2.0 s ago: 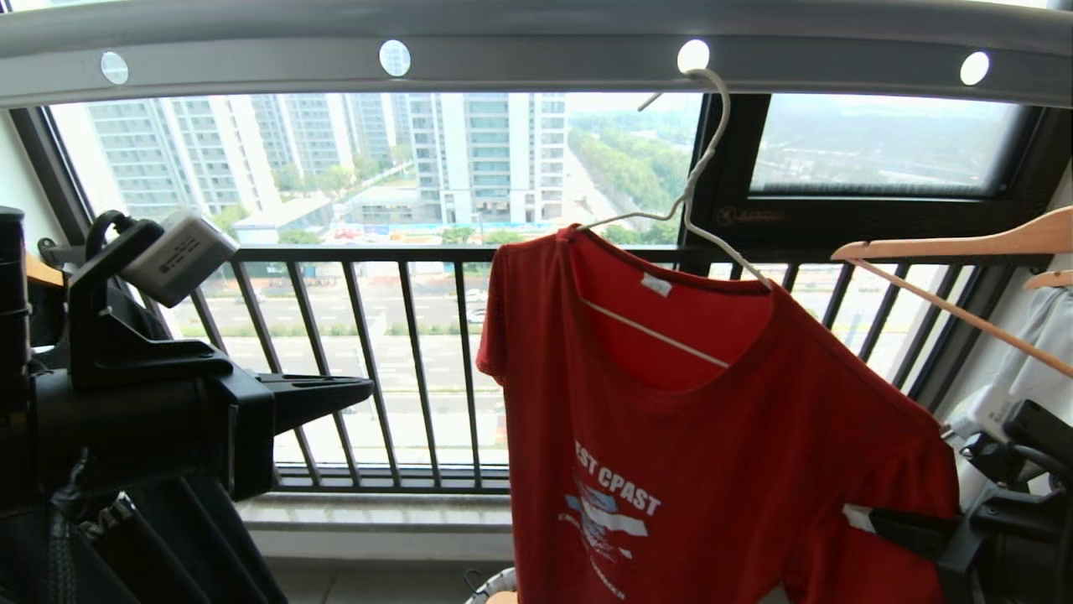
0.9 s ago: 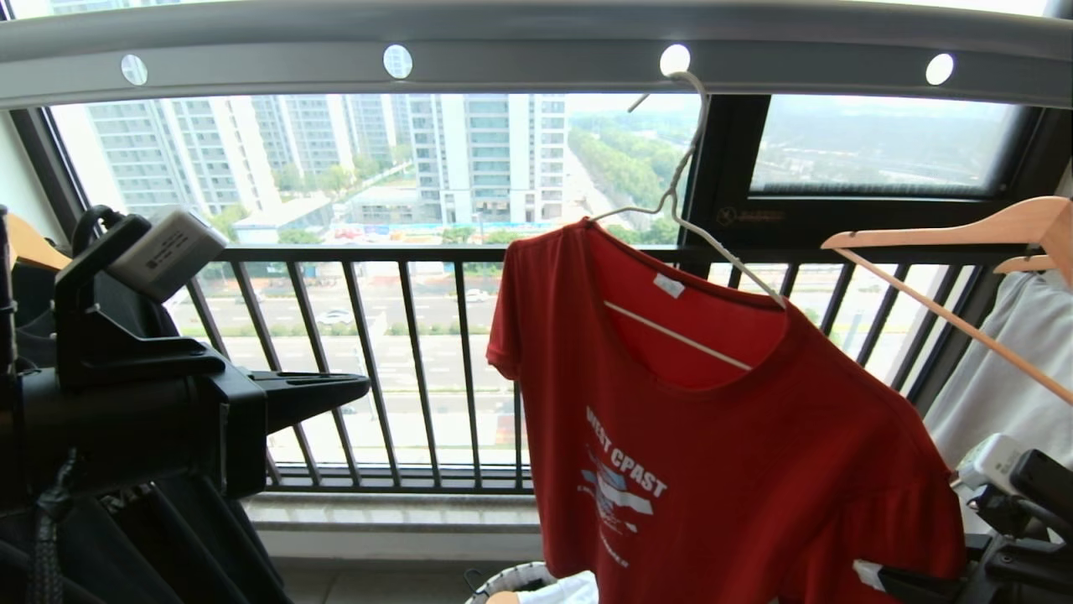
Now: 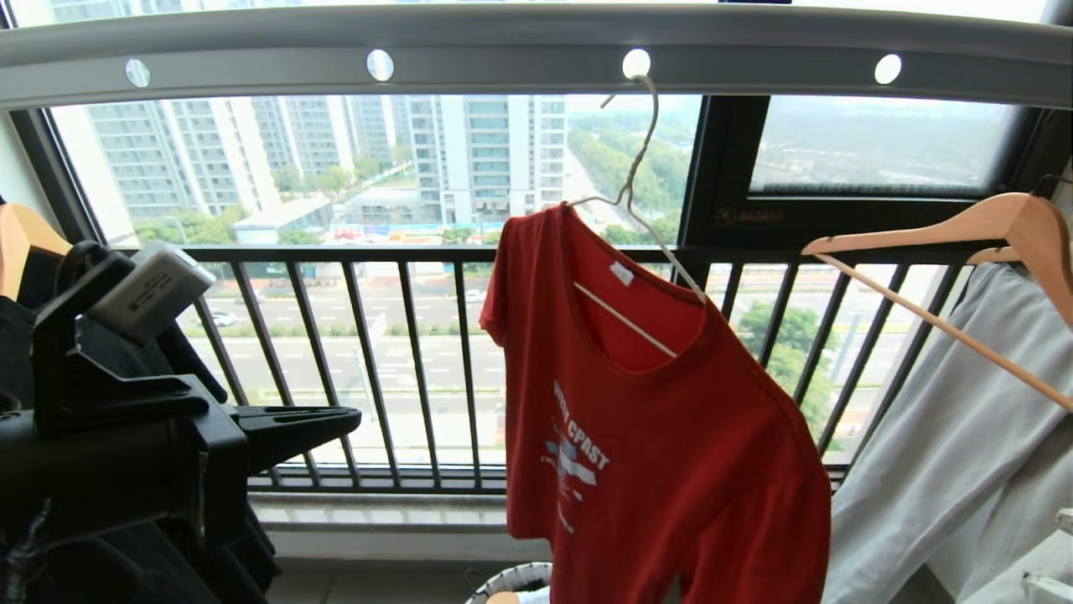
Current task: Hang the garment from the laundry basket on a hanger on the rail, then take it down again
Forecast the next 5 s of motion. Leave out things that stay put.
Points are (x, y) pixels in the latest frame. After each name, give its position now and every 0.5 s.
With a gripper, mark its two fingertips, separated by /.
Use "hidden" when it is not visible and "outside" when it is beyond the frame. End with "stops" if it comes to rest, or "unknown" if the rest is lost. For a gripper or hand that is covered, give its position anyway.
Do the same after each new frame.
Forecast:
red printed T-shirt: (654, 430) (671, 437) (699, 445) (689, 449) (679, 453) (652, 448) (625, 445) (623, 448) (639, 451) (621, 446) (603, 440)
white wire hanger: (639, 265) (649, 273) (681, 285) (672, 282) (664, 279) (643, 275) (625, 273) (625, 276) (650, 284) (636, 279) (622, 274)
robot's left gripper: (353, 410)/(356, 412) (224, 510)/(226, 514) outside outside outside outside stops
robot's right gripper: (1036, 576)/(1068, 516) outside stops

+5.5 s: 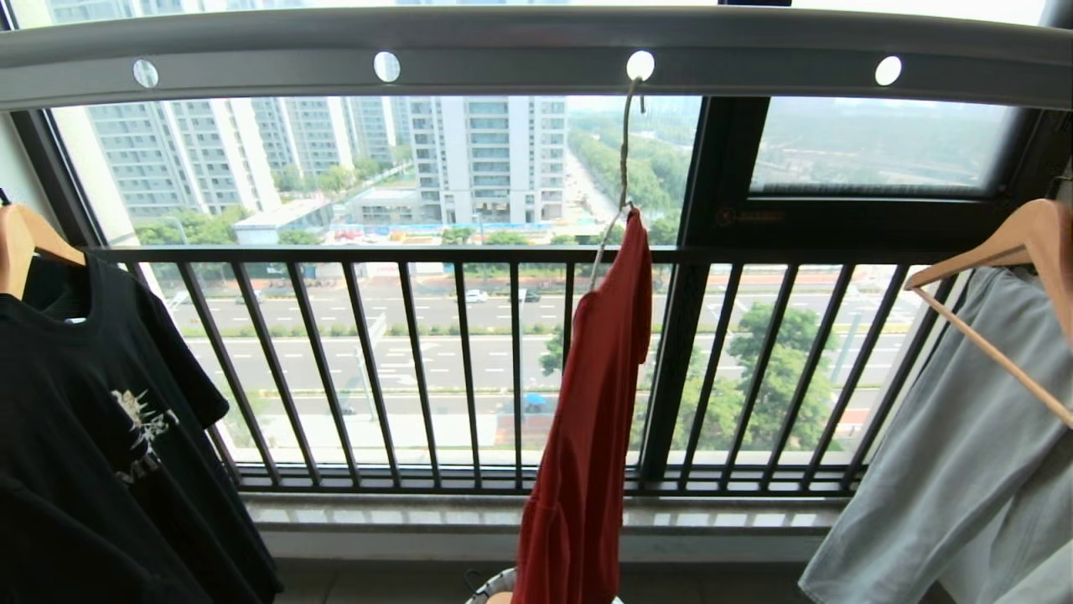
red printed T-shirt: (587, 435) (577, 433) (583, 434) (583, 439) (577, 434) (570, 428) (558, 421) (556, 418) (562, 428) (573, 433) (573, 431)
white wire hanger: (609, 270) (598, 272) (611, 276) (613, 280) (608, 273) (602, 266) (590, 260) (590, 260) (600, 263) (613, 270) (614, 265)
robot's right gripper: outside outside outside outside outside outside outside outside outside (946, 296)/(948, 296) (803, 277)/(805, 277)

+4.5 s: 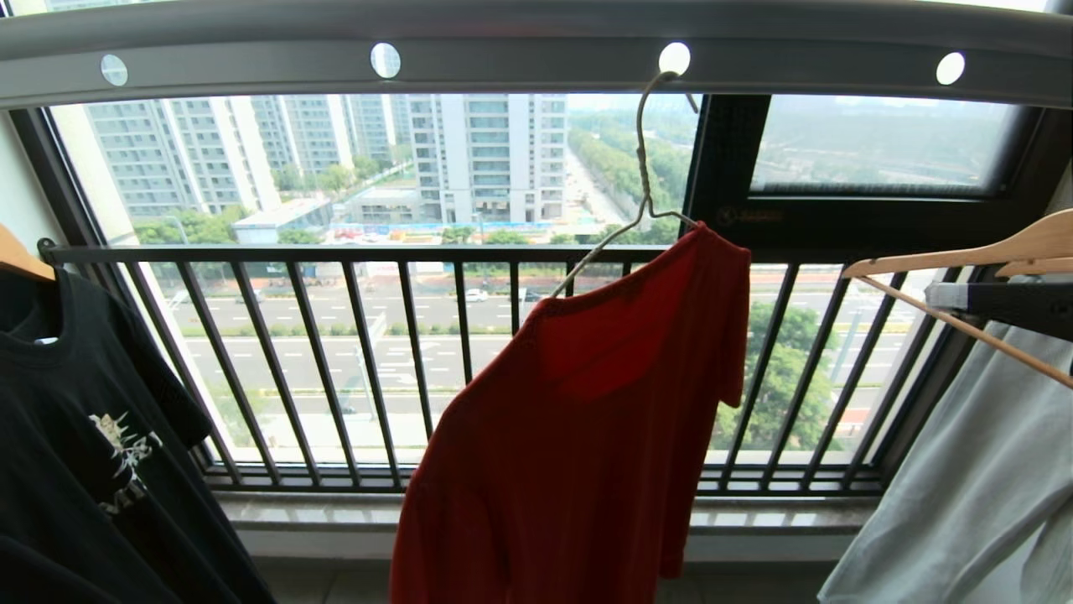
red printed T-shirt: (573, 433) (573, 430) (563, 424) (554, 418) (566, 418) (578, 419) (562, 430) (574, 428) (607, 403) (650, 436) (648, 414)
white wire hanger: (614, 270) (612, 265) (601, 261) (591, 259) (601, 261) (613, 262) (607, 262) (610, 263) (625, 265) (649, 274) (648, 265)
robot's right gripper: (936, 293)/(938, 293) (794, 279)/(798, 279) (620, 233)/(700, 235) (545, 224)/(653, 228) (564, 248)/(674, 246) (592, 239)/(709, 237) (604, 225)/(726, 223) (580, 243)/(697, 231) (588, 263)/(704, 246) (629, 261)/(753, 244) (539, 257)/(639, 232)

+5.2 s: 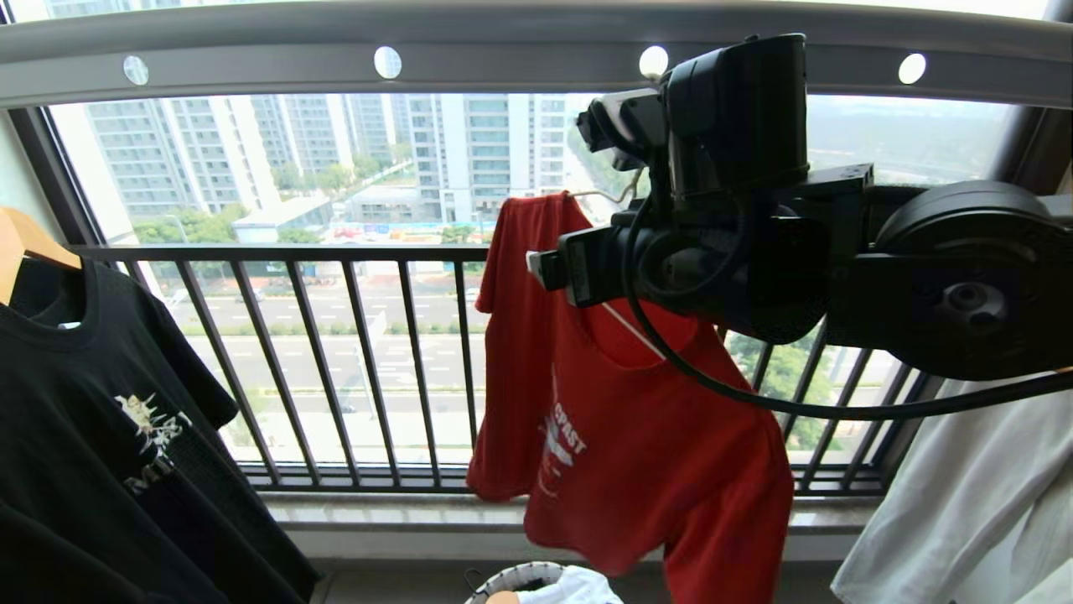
red printed T-shirt: (634, 399) (664, 412) (640, 409) (605, 416) (618, 435) (633, 435) (650, 430) (672, 424) (687, 421) (708, 426) (728, 458)
white wire hanger: (640, 258) (650, 257) (635, 253) (620, 259) (630, 269) (641, 270) (654, 266) (674, 253) (694, 239) (718, 244) (734, 295)
robot's right gripper: (534, 257)/(632, 232) (542, 219)/(640, 204) (545, 221)/(638, 206) (566, 202)/(607, 197) (587, 199)/(592, 198) (596, 192)/(601, 191) (614, 191)/(619, 191) (633, 172)/(639, 172) (648, 159)/(654, 159) (666, 138)/(671, 137) (677, 220)/(682, 219)

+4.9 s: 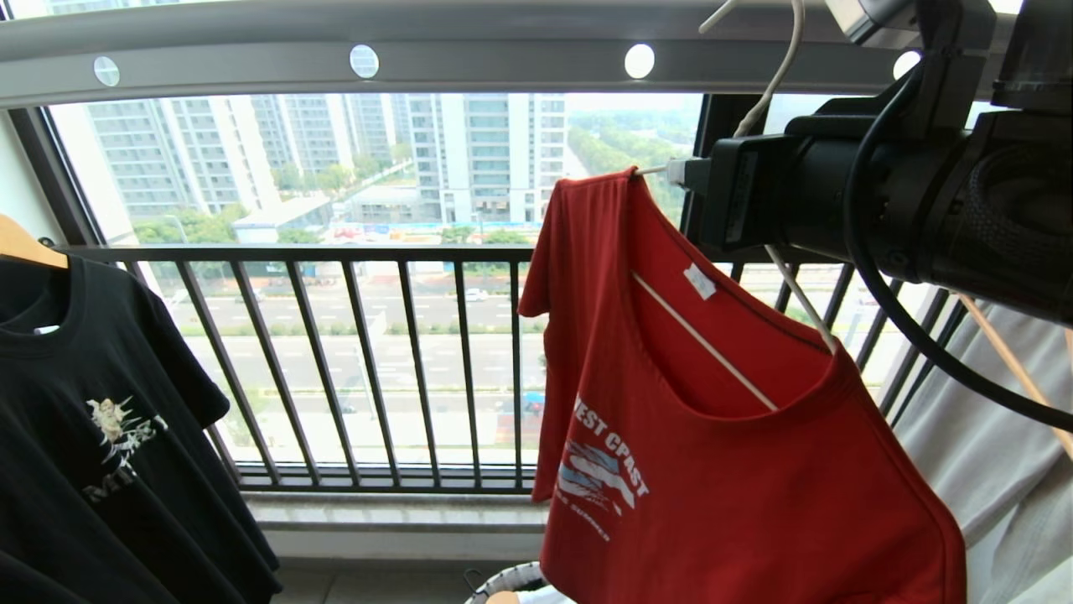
red printed T-shirt: (729, 435) (726, 523) (710, 534) (693, 539) (690, 544) (690, 546) (695, 541) (680, 536) (664, 534) (647, 537) (632, 544)
white wire hanger: (738, 257) (724, 400) (709, 417) (695, 425) (690, 436) (697, 439) (703, 434) (684, 426) (668, 426) (650, 433) (633, 449)
robot's left gripper: outside outside outside outside outside outside outside outside (279, 479)/(281, 482) (448, 463)/(469, 479) (452, 410)/(516, 424)
robot's right gripper: (680, 167)/(686, 166) (658, 319)/(662, 317) (625, 353)/(629, 350) (626, 345)/(629, 342) (624, 354)/(627, 352) (636, 355)/(639, 352) (639, 349)/(642, 347) (623, 351)/(627, 348) (609, 347)/(612, 345) (591, 355)/(595, 353) (575, 372)/(578, 370)

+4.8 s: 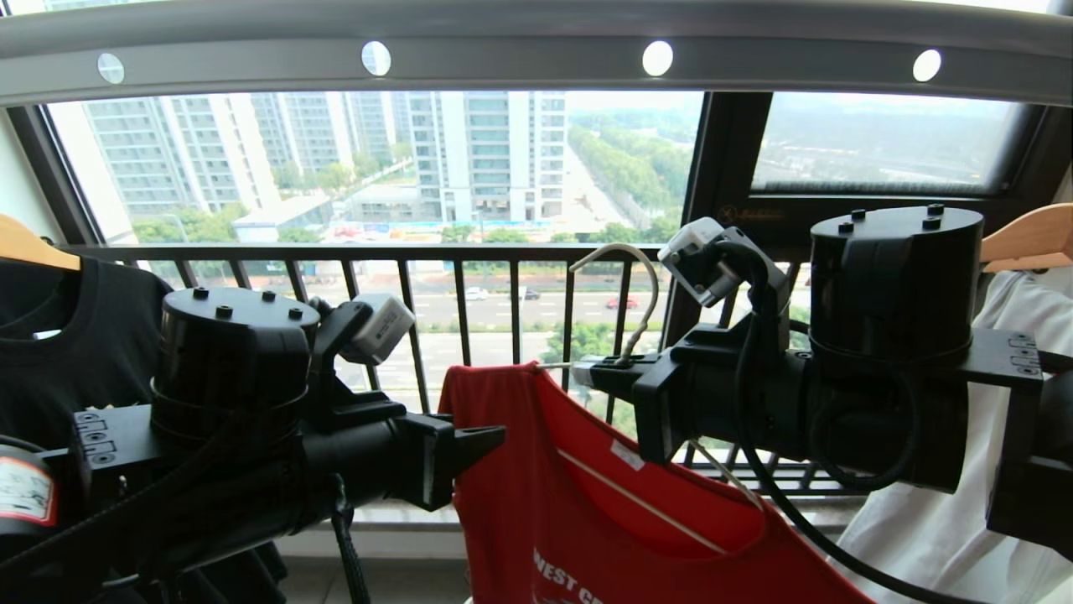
red printed T-shirt: (639, 542) (623, 547) (622, 550) (622, 548) (622, 546) (614, 542) (583, 524) (560, 512) (539, 512) (543, 518) (548, 530)
white wire hanger: (637, 443) (626, 457) (620, 463) (625, 458) (627, 454) (622, 445) (596, 426) (568, 415) (549, 420) (547, 434) (558, 419)
robot's left gripper: (454, 417)/(506, 430) (450, 399)/(525, 412) (450, 401)/(532, 416) (442, 394)/(527, 413) (448, 397)/(508, 411) (465, 380)/(468, 380) (419, 353)/(421, 353) (401, 344)/(403, 343) (385, 339)/(386, 338) (394, 344)/(395, 343) (424, 375)/(426, 374)
robot's right gripper: (580, 366)/(584, 363) (569, 379)/(572, 376) (561, 386)/(565, 383) (565, 381)/(569, 378) (568, 377)/(572, 374) (569, 374)/(573, 371) (573, 377)/(577, 374) (571, 384)/(575, 381) (563, 395)/(567, 392) (552, 415)/(556, 411) (547, 388)/(551, 384)

